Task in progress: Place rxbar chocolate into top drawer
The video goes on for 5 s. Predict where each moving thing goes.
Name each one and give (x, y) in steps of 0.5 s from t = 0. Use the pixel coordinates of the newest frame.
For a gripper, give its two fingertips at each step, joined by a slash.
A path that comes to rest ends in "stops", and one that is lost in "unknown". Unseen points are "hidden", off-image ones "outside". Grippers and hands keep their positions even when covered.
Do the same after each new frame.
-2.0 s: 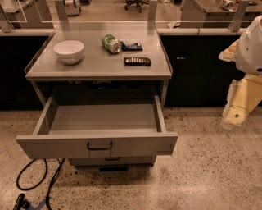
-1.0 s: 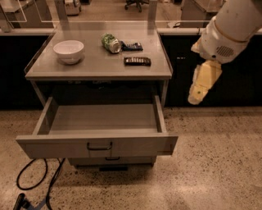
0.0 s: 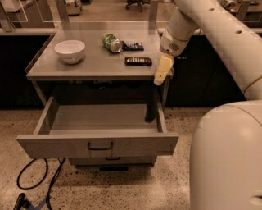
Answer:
dark brown rxbar chocolate: (138, 62) (137, 61) (134, 59) stops
robot gripper: (158, 83)/(162, 48) (152, 85)/(156, 51) (140, 89)/(137, 60) (137, 85)/(135, 54) (130, 71)/(129, 38) (128, 72)/(129, 40) (131, 75)/(136, 46) (130, 75)/(136, 47) (128, 78)/(134, 51) (128, 78)/(134, 51) (128, 78)/(134, 53)

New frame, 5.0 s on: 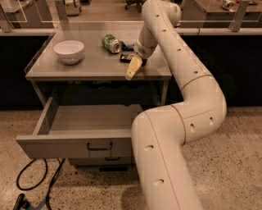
dark brown rxbar chocolate: (133, 60) (130, 61) (123, 64) stops
robot gripper: (128, 78)/(134, 53) (128, 77)/(131, 62) (129, 75)/(130, 69) (129, 76)/(130, 71) (129, 76)/(130, 72) (129, 76)/(130, 72) (129, 76)/(130, 72) (123, 69)/(124, 64) (118, 61)/(119, 57) (115, 58)/(117, 50) (118, 62)/(122, 46)

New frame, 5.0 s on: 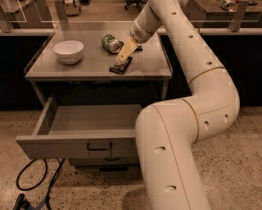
dark brown rxbar chocolate: (121, 65) (121, 65) (121, 65) (121, 65) (120, 65) (118, 64) (113, 60) (106, 43) (97, 25) (103, 18) (114, 0)
robot gripper: (118, 62)/(122, 46) (120, 70)/(124, 47) (119, 77)/(122, 54) (119, 76)/(120, 60) (118, 76)/(117, 65) (118, 72)/(115, 64) (115, 67)/(111, 60) (107, 51)/(104, 44) (99, 34)/(96, 27) (105, 28)/(103, 20) (116, 6)/(113, 0)

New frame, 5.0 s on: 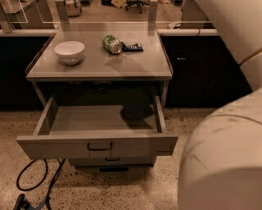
dark brown rxbar chocolate: (114, 0) hidden (126, 1) (139, 13) (139, 17) (136, 25) (133, 33) (125, 65) (125, 72) (126, 81) (128, 102)
robot gripper: (116, 6)/(113, 0) outside (129, 9)/(126, 2) (141, 23)/(138, 15) (141, 27)/(138, 18) (138, 35)/(135, 27) (135, 44)/(131, 36) (126, 76)/(123, 68) (125, 83)/(123, 75) (125, 92)/(124, 84) (127, 111)/(126, 104)

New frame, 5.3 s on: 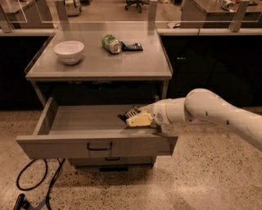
dark brown rxbar chocolate: (130, 115) (126, 110) (123, 105) (120, 109) (110, 116) (101, 122) (104, 119) (113, 115) (114, 114) (115, 114) (118, 114)
robot gripper: (129, 124)/(127, 117) (125, 118)/(124, 111) (122, 112)/(121, 105) (118, 116)/(117, 110) (109, 124)/(107, 117) (101, 130)/(99, 123) (102, 127)/(101, 121) (112, 122)/(111, 116) (112, 121)/(111, 115) (113, 121)/(113, 114) (116, 119)/(117, 110)

